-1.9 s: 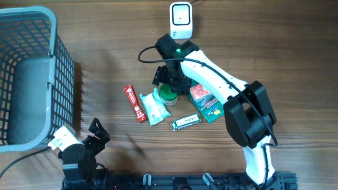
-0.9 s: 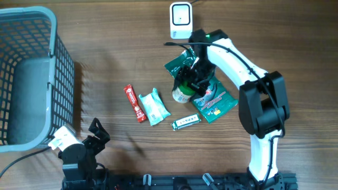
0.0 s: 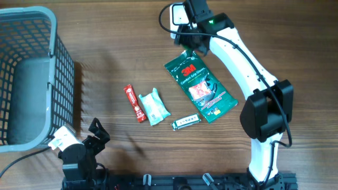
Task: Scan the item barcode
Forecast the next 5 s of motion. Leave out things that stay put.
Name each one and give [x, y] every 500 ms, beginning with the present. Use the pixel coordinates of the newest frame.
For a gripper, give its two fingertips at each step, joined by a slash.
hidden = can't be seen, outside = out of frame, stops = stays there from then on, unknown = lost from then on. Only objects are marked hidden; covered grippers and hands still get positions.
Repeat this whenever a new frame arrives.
green-lidded jar: [188, 42] hidden hidden [285, 75] [307, 126] [307, 126] [302, 128] [306, 119] [314, 102] [322, 87] [323, 88]
right gripper: [178, 42]/[200, 51] [174, 31]/[197, 35] [192, 25]/[216, 29] [285, 43]/[304, 62] [311, 63]/[326, 89] outside [296, 119]/[292, 140] [302, 108]/[298, 128] [311, 92]/[307, 114] [312, 77]/[309, 100] [214, 78]/[216, 93]

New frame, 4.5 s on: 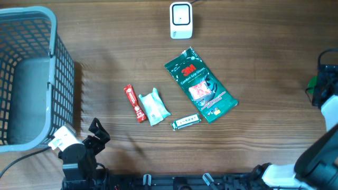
small pink packet: [200, 90] [200, 90] [199, 91] [198, 93] [197, 92] [164, 62] [162, 67] [169, 44] [171, 13] [173, 8] [272, 32]
right gripper: [318, 77]/[315, 100] [220, 78]/[222, 93] [197, 82]/[199, 96] [196, 83]/[198, 96] [199, 85]/[203, 99] [168, 57]/[169, 63] [165, 62]/[167, 67] [174, 47]/[173, 53] [176, 18]/[174, 23] [177, 12]/[176, 18] [272, 29]/[271, 41]

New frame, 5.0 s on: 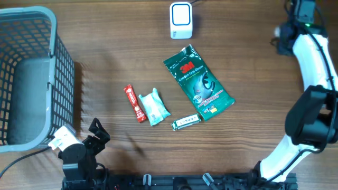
small pink packet: [279, 33] [312, 74] stops
green 3M gloves pack: [199, 83] [199, 83] [199, 83] [198, 84] [191, 87] [176, 89] [166, 83] [168, 71] [166, 70] [158, 74] [183, 63]
right gripper: [279, 30]/[277, 42] [306, 71]/[319, 73] [229, 73]/[237, 82] [185, 74]/[190, 86] [186, 78]/[189, 84] [174, 79]/[177, 85] [162, 72]/[165, 77] [163, 62]/[165, 67] [166, 61]/[168, 68] [162, 67]/[164, 74] [184, 56]/[189, 60]

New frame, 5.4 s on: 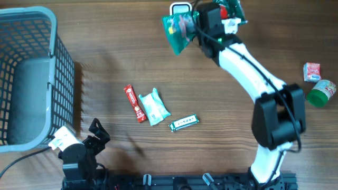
green 3M gloves pack: [203, 22] [246, 22] [288, 22] [306, 41] [314, 50] stops
light teal wipes packet: [154, 107] [154, 107] [154, 107] [154, 107] [154, 107] [154, 107] [154, 107] [157, 105] [168, 94] [177, 90] [207, 51]
right gripper: [201, 16]/[208, 16] [242, 15]/[249, 17] [283, 15]/[289, 18] [298, 18]/[309, 38] [241, 37]/[263, 56] [163, 63]/[194, 62] [146, 93]/[156, 94] [151, 97]/[160, 98] [168, 86]/[174, 89] [178, 82]/[183, 84] [211, 40]/[212, 48]

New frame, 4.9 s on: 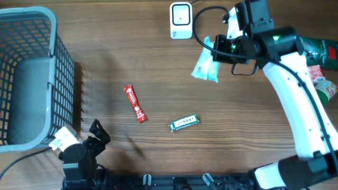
green 3M gloves pack: [314, 50] [314, 50] [314, 50] [314, 50] [314, 50] [317, 49] [322, 48] stops
light teal wipes packet: [206, 61] [207, 12] [197, 5] [172, 19] [211, 35] [267, 45] hidden [298, 82] stops
green and white gum pack: [184, 122] [184, 122] [184, 122] [184, 122] [184, 122] [184, 122] [184, 122] [184, 122] [183, 122] [181, 118] [177, 112]
right gripper: [213, 49]/[214, 57] [201, 8]/[206, 13] [187, 5]/[192, 7] [165, 20]/[169, 22] [203, 31]/[207, 35] [252, 40]/[263, 48] [240, 60]/[266, 75] [215, 88]/[243, 112] [184, 104]/[199, 128] [175, 112]/[187, 124] [168, 114]/[182, 117]

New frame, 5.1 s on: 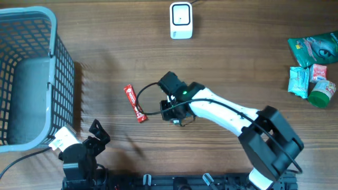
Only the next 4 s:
green and white gum pack: [176, 111] [178, 110] [178, 109] [178, 110] [172, 82] [172, 67] [182, 33] [190, 4] [192, 9]
right gripper: [167, 114]/[181, 116] [171, 107]/[179, 116] [174, 102]/[179, 116] [177, 103]/[181, 116] [173, 76]/[178, 85] [174, 62]/[178, 69] [182, 32]/[186, 37] [187, 7]/[192, 9] [187, 12]/[193, 14]

